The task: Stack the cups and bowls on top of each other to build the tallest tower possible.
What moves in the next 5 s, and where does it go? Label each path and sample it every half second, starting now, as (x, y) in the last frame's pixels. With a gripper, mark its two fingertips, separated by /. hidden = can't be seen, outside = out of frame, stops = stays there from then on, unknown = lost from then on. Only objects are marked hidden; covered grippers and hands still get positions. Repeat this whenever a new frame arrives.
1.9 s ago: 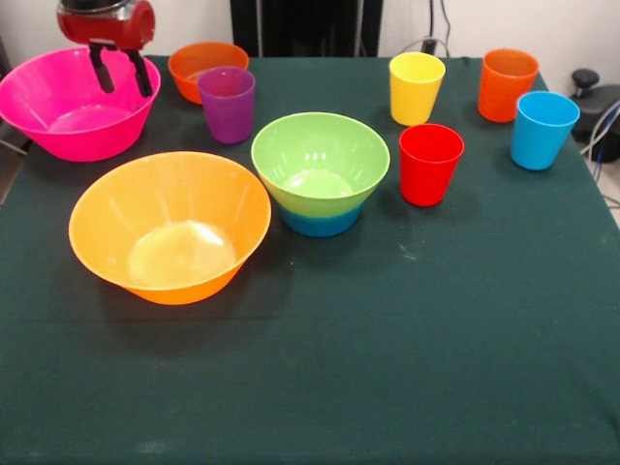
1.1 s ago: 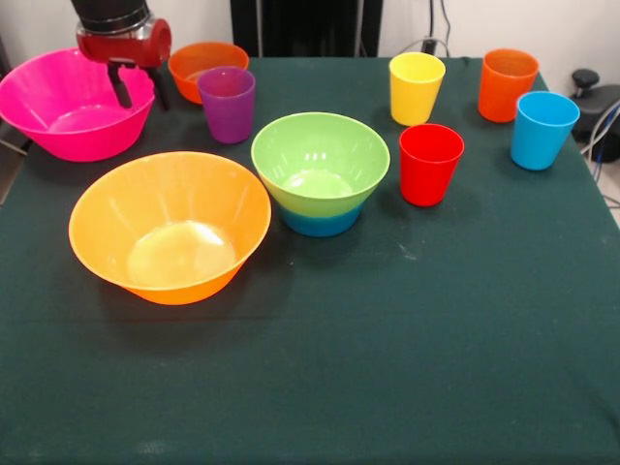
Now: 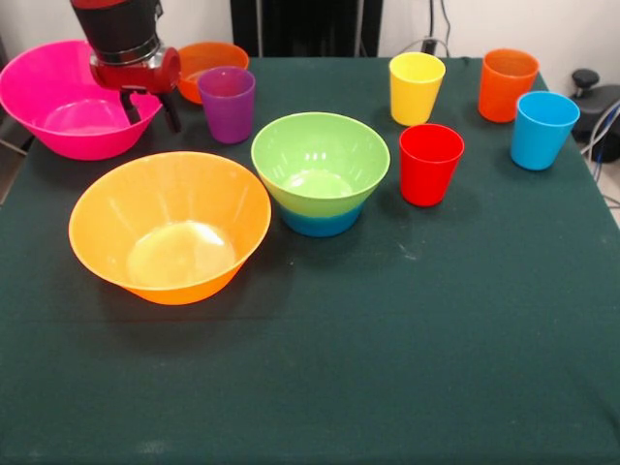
large pink bowl: (81, 100) (80, 101) (74, 106) (74, 106) (74, 106) (85, 115) (104, 122) (127, 121) (115, 125) (103, 127) (94, 127)
black two-finger gripper: (136, 123)/(176, 131) (133, 121)/(172, 130) (125, 115)/(158, 129) (123, 114)/(156, 128) (123, 114)/(156, 128) (140, 113)/(164, 124) (163, 111)/(177, 117) (187, 119)/(200, 124) (179, 125)/(191, 131) (168, 129)/(180, 134) (158, 128)/(170, 133)

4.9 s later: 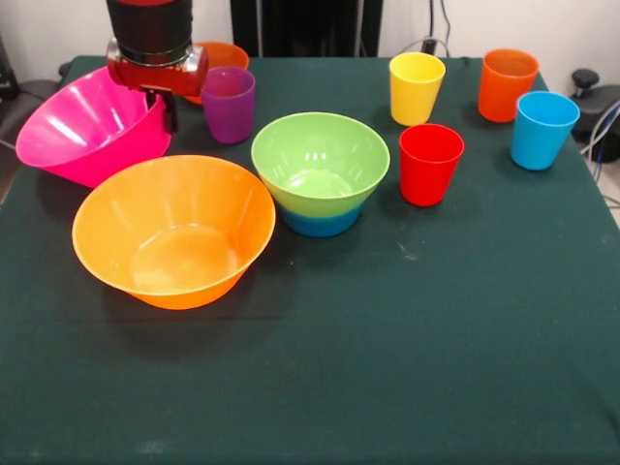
large pink bowl: (95, 127) (88, 128) (84, 129) (72, 125) (63, 114) (62, 101) (63, 100) (63, 98) (63, 94) (76, 87) (98, 82)
black two-finger gripper: (160, 128)/(171, 133) (152, 128)/(164, 133) (146, 128)/(158, 133) (133, 119)/(145, 123) (125, 104)/(137, 108) (125, 91)/(137, 95) (127, 90)/(138, 94) (127, 88)/(138, 92) (126, 84)/(138, 88) (139, 77)/(151, 80) (167, 71)/(179, 74)

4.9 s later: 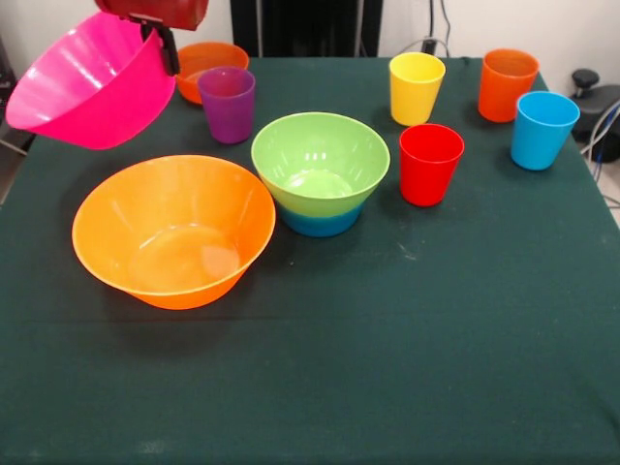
large pink bowl: (93, 81) (118, 82) (120, 72) (135, 61) (172, 60) (199, 56) (214, 52) (236, 50) (255, 58) (255, 67) (257, 72)
black two-finger gripper: (162, 71)/(173, 75) (190, 70)/(201, 74) (195, 59)/(206, 63) (209, 48)/(222, 52) (248, 47)/(261, 51) (273, 43)/(286, 46) (288, 40)/(301, 43) (310, 41)/(324, 43) (324, 48)/(340, 52) (325, 64)/(341, 69) (325, 73)/(343, 78)

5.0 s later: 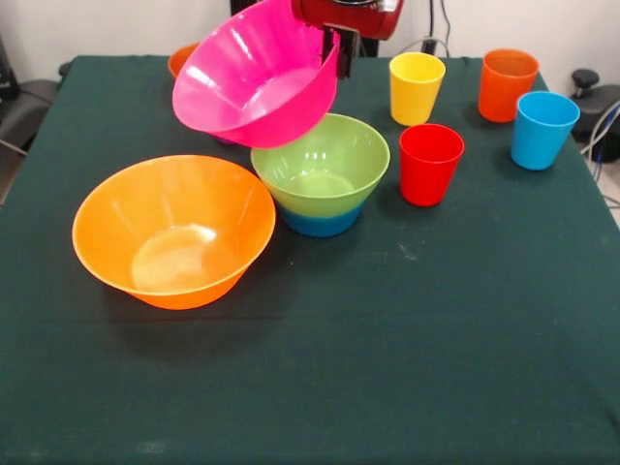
large pink bowl: (257, 72) (264, 79) (277, 84) (292, 86) (297, 91) (288, 95) (282, 101) (279, 109) (284, 113) (291, 119) (293, 119)
green bowl: (321, 165) (321, 165) (321, 165) (321, 166) (321, 166) (320, 168) (320, 170) (320, 173) (322, 176) (325, 181) (326, 183)
small blue bowl: (320, 206) (320, 206) (320, 206) (320, 206) (320, 206) (320, 206) (320, 206) (320, 207) (321, 210) (324, 215) (325, 218)
black two-finger gripper: (325, 73)/(343, 78) (333, 83)/(350, 90) (346, 90)/(361, 98) (359, 93)/(374, 100) (363, 101)/(378, 109) (350, 114)/(365, 122) (341, 122)/(356, 131) (339, 131)/(353, 139) (342, 138)/(356, 146) (348, 143)/(363, 152) (354, 140)/(369, 149)

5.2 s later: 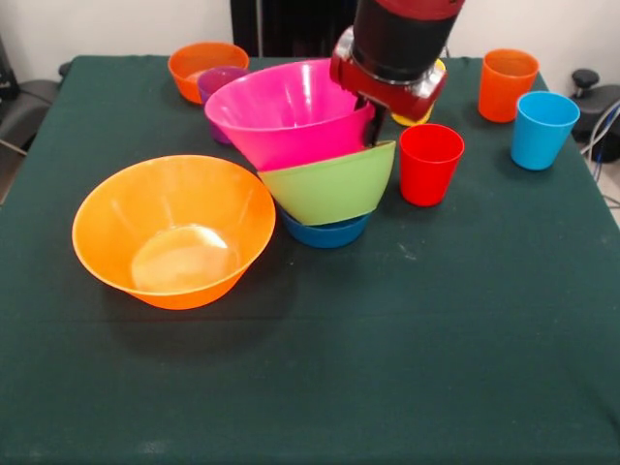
large pink bowl: (292, 117) (298, 36) (285, 9) (276, 14) (275, 19) (277, 31) (279, 52) (291, 66) (311, 77) (323, 85) (312, 100)
black two-finger gripper: (356, 137)/(370, 145) (371, 39)/(387, 48) (365, 13)/(380, 22) (360, 20)/(375, 29) (359, 25)/(374, 34) (357, 33)/(372, 43) (357, 49)/(372, 59) (368, 63)/(385, 73) (387, 78)/(405, 88) (399, 90)/(417, 99) (386, 107)/(405, 116)

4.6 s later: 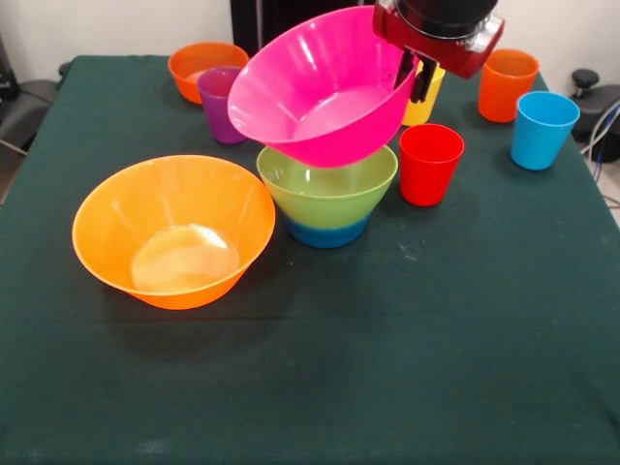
large pink bowl: (323, 86) (310, 103) (304, 117) (303, 126) (304, 129) (304, 130) (309, 133) (314, 135) stops
black two-finger gripper: (398, 92)/(417, 102) (383, 111)/(402, 119) (372, 133)/(389, 143) (367, 151)/(382, 161) (366, 159)/(380, 169) (366, 161)/(380, 172) (357, 159)/(388, 178) (347, 157)/(397, 183) (345, 152)/(395, 178) (342, 115)/(392, 140) (324, 47)/(377, 72)

